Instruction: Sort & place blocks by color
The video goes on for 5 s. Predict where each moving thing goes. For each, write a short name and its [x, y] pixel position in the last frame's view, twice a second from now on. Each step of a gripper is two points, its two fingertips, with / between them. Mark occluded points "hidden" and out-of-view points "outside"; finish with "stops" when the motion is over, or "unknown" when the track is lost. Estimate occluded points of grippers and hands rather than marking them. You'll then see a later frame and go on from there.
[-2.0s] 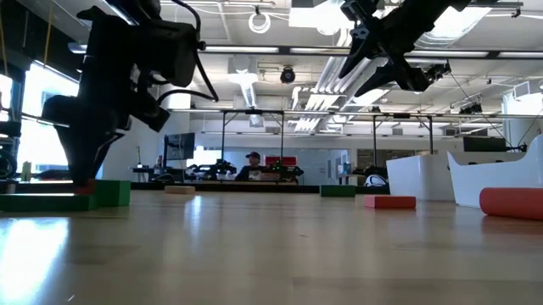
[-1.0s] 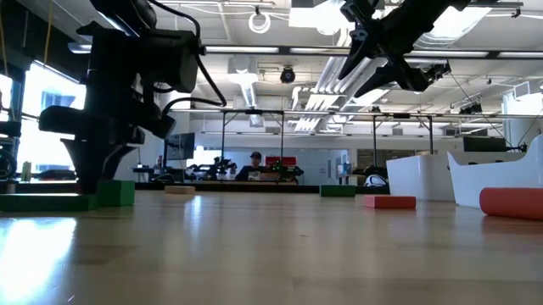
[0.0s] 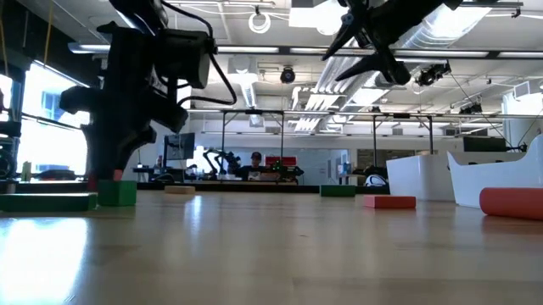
red cube: [105, 180] [156, 141] [208, 102] [253, 58] [286, 14] [297, 1] [301, 1] [305, 2] [306, 6] [308, 18] [355, 59]
robot's left gripper: [111, 185]/[104, 185] [161, 158]/[158, 155] [213, 116]/[214, 110] [263, 60]/[266, 44] [291, 23]/[294, 5] [302, 8]/outside [309, 9]/outside [311, 7]/outside [310, 14]/outside [306, 30]/outside [296, 49]/[297, 22]
robot's right gripper: [323, 61]/[335, 79] [323, 54]/[334, 73] [318, 43]/[327, 62] [317, 39]/[320, 53] outside/[308, 12] outside/[306, 6] outside/[307, 5] outside/[306, 7] [301, 5]/[304, 12] [305, 16]/[309, 25] [332, 62]/[339, 72]

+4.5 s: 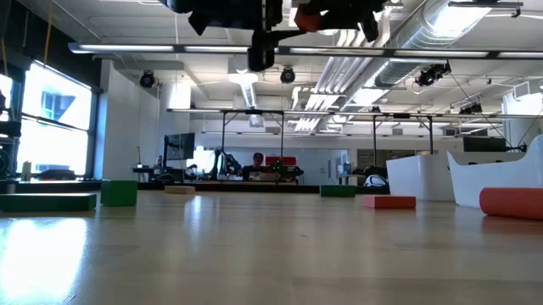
red cube: [308, 18] [355, 59] [402, 101] [490, 118] [510, 121] hidden hidden hidden hidden hidden hidden
robot's left gripper: [306, 30]/outside [296, 49]/[297, 22] [266, 98]/[271, 83] [250, 110]/[255, 94] [205, 133]/[211, 125] [180, 136]/[189, 132] [145, 131]/[153, 132] [126, 140]/[136, 143] [114, 162]/[125, 165] [114, 175]/[126, 177] [111, 197]/[119, 204]
robot's right gripper: [305, 16]/[309, 25] [332, 62]/[339, 72] [395, 96]/[405, 104] [492, 120]/[503, 123] [509, 128]/[520, 125] outside [529, 164]/[535, 161] [492, 134]/[499, 132] [478, 131]/[487, 130] [469, 133]/[481, 131] [469, 133]/[482, 134]

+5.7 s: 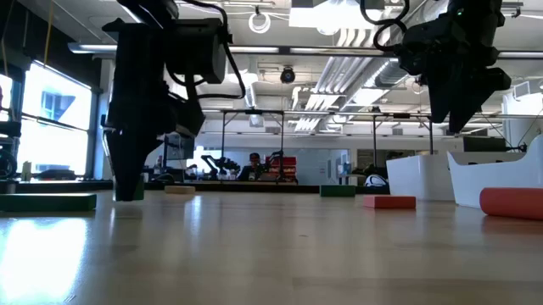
green cube: [128, 187] [180, 164] [250, 103] [279, 28] [300, 10] [309, 7] [315, 4] [315, 5] [315, 12] [319, 18] [326, 20]
robot's left gripper: [124, 198]/[126, 200] [177, 175]/[179, 172] [258, 116]/[261, 104] [285, 36]/[285, 18] [309, 18]/[309, 1] [316, 22]/[317, 6] [323, 12]/outside [324, 14]/outside [322, 24]/outside [320, 37]/[320, 3] [311, 57]/[312, 26]
robot's right gripper: [437, 124]/[453, 132] [390, 74]/[406, 89] [370, 55]/[384, 73] [330, 16]/[340, 41] [325, 10]/[327, 26] [320, 5]/[323, 17] [313, 2]/[317, 14] [309, 7]/[313, 17] [308, 13]/[311, 22] [312, 18]/[316, 28] [320, 18]/[325, 29]

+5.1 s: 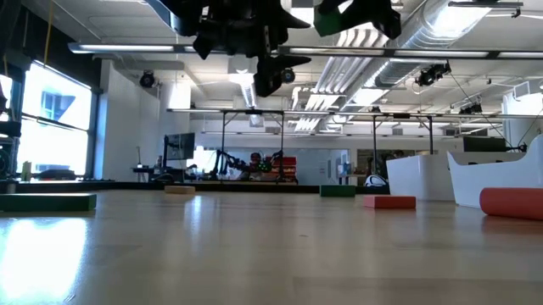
green cube: [327, 20] [375, 11] [422, 3] hidden hidden hidden hidden hidden hidden hidden hidden
robot's left gripper: [311, 58]/[311, 27] [306, 67]/[305, 37] [304, 68]/[304, 39] [303, 72]/[303, 43] [303, 72]/[302, 43] [295, 83]/[297, 54] [262, 120]/[269, 96] [241, 99]/[248, 75] [217, 79]/[224, 63] [219, 80]/[227, 66] [226, 76]/[236, 60]
robot's right gripper: [321, 15]/[326, 28] outside/[349, 11] outside outside outside outside outside outside [470, 87]/[485, 101] [402, 103]/[402, 115] [397, 144]/[381, 145]

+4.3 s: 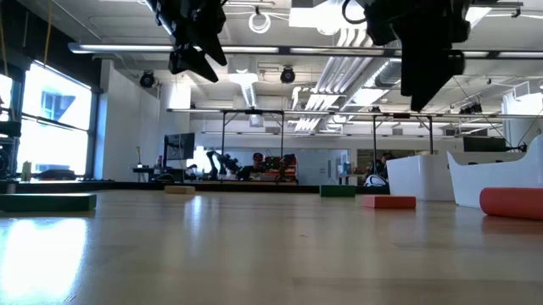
flat red rectangular block: [389, 202] [389, 202] [389, 202] [394, 202] [399, 202] [435, 152] [472, 111] [503, 108] hidden hidden hidden
robot's left gripper: [217, 80]/[225, 66] [223, 78]/[233, 62] [225, 76]/[236, 60] [225, 77]/[235, 61] [227, 76]/[234, 62] [228, 75]/[233, 62] [227, 77]/[232, 67] [217, 87]/[225, 82] [209, 122]/[219, 119] [201, 132]/[212, 130] [196, 130]/[207, 127]
robot's right gripper: [408, 97]/[417, 110] [394, 117]/[382, 123] [402, 175]/[384, 173] [402, 205]/[384, 200] [408, 207]/[404, 206] [422, 160]/[424, 160] [473, 114]/[482, 112] [509, 113]/[521, 109] [508, 115]/[529, 107] [487, 120]/[504, 113] [448, 130]/[462, 127]

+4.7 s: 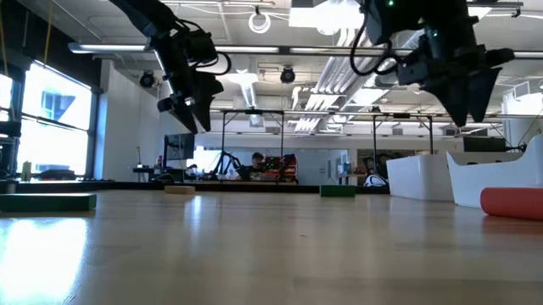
robot's left gripper: [197, 133]/[208, 131] [199, 122]/[210, 119] [204, 117]/[209, 116] [208, 102]/[209, 103] [197, 138]/[194, 140] [195, 163]/[188, 165] [189, 176]/[180, 179] [187, 185]/[177, 189] [187, 188]/[178, 192] [186, 189]/[181, 192] [189, 188]/[186, 190]
robot's right gripper: [466, 126]/[481, 121] [444, 132]/[457, 128] [438, 133]/[450, 131] [424, 134]/[437, 133] [407, 135]/[420, 135] [391, 133]/[404, 135] [379, 132]/[392, 134] stops

